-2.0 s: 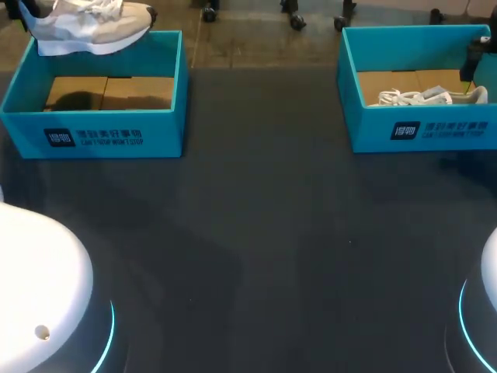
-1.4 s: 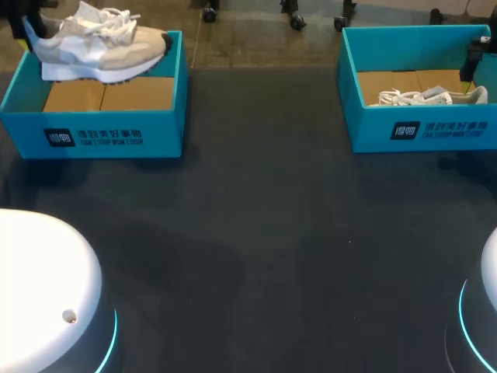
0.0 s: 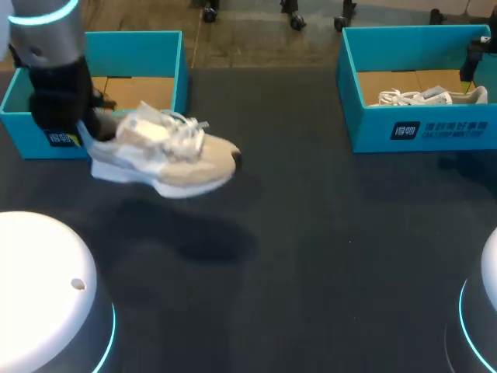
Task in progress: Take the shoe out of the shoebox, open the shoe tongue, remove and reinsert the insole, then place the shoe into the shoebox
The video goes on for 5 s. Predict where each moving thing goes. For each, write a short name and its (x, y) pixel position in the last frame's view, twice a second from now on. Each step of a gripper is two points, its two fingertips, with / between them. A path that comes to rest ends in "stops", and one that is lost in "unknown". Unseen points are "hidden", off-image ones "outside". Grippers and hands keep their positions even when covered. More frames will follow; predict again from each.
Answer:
beige and white sneaker: (159, 153) (184, 185) (209, 225) (244, 246) (269, 256) (282, 268) (286, 272) stops
robot's left gripper: (93, 146)/(85, 145) (112, 167)/(104, 165) (137, 201)/(129, 200) (171, 223)/(163, 222) (195, 235)/(187, 234) (210, 246)/(203, 245) (214, 250)/(207, 249) (224, 256)/(199, 252) (233, 235)/(188, 236) (207, 217)/(161, 231) (181, 203)/(139, 226)

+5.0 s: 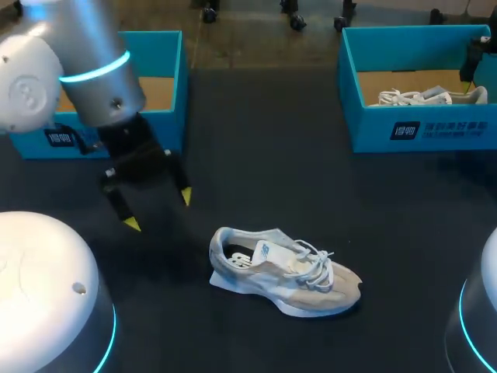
robot's left gripper: (181, 203)/(139, 226) (161, 199)/(126, 227) (154, 203)/(128, 234) (145, 221)/(124, 252) (147, 221)/(129, 253) (148, 233)/(135, 269) (154, 239)/(144, 275) (166, 241)/(159, 278) (180, 237)/(170, 273) (200, 236)/(189, 271) (215, 237)/(205, 270)

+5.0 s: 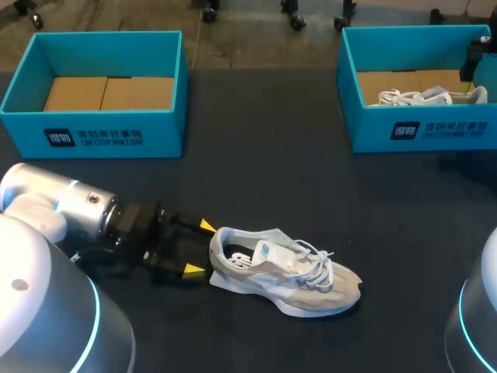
beige and white sneaker: (284, 274) (284, 274) (284, 274) (284, 274) (284, 273) (285, 273) (285, 272) (286, 271) (284, 267) (283, 263) (282, 260)
robot's left gripper: (215, 237)/(205, 270) (227, 240)/(216, 274) (233, 243)/(221, 277) (241, 245)/(229, 279) (249, 248)/(237, 282) (252, 250)/(241, 281) (252, 250)/(241, 281) (252, 250)/(241, 281) (251, 246)/(241, 278) (242, 246)/(237, 278) (245, 246)/(243, 278)
robot's right gripper: (466, 93)/outside (466, 93)/outside (466, 93)/outside (466, 93)/outside (466, 93)/outside (466, 93)/outside (466, 93)/outside (433, 104)/(476, 113) (406, 123)/(451, 132) (386, 135)/(430, 146) (385, 136)/(429, 147)

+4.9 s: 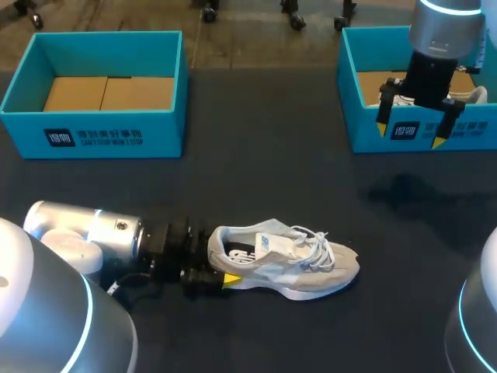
robot's right gripper: (385, 136)/(429, 147) (385, 136)/(429, 147) (342, 148)/(384, 162) (330, 153)/(371, 169) (296, 178)/(337, 195) (273, 196)/(314, 212) (255, 206)/(298, 218) (244, 224)/(289, 230) (237, 231)/(282, 231) (240, 243)/(284, 237) (252, 249)/(294, 240)

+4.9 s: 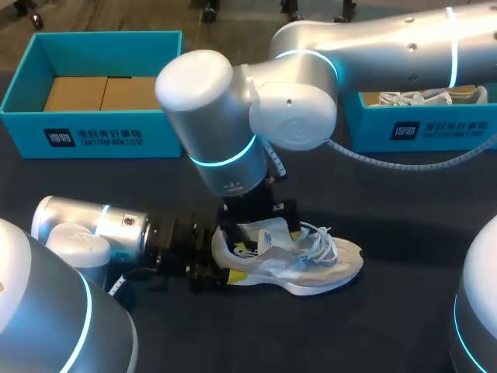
robot's right gripper: (249, 248)/(291, 239) (258, 250)/(300, 240) (274, 242)/(310, 236) (300, 235)/(305, 235) (334, 225)/(335, 226) (352, 235)/(353, 236) (344, 230)/(365, 244) (320, 193)/(359, 206) (304, 182)/(317, 182) (291, 174)/(291, 174) (273, 187)/(273, 187)

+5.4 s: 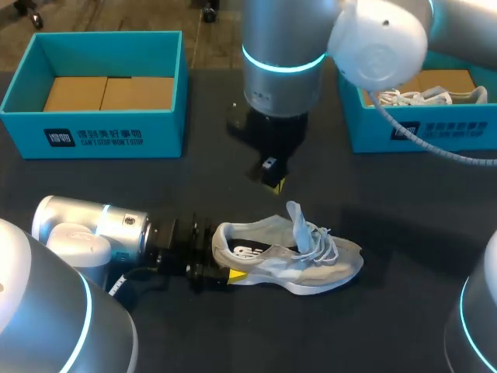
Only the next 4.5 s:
robot's right gripper: (274, 193)/(274, 193) (276, 209)/(276, 209) (281, 214)/(281, 214) (265, 231)/(265, 231) (267, 241)/(267, 241) (269, 254)/(269, 254) (272, 255)/(272, 255) (283, 254)/(284, 245) (285, 259)/(286, 248) (283, 263)/(284, 257)

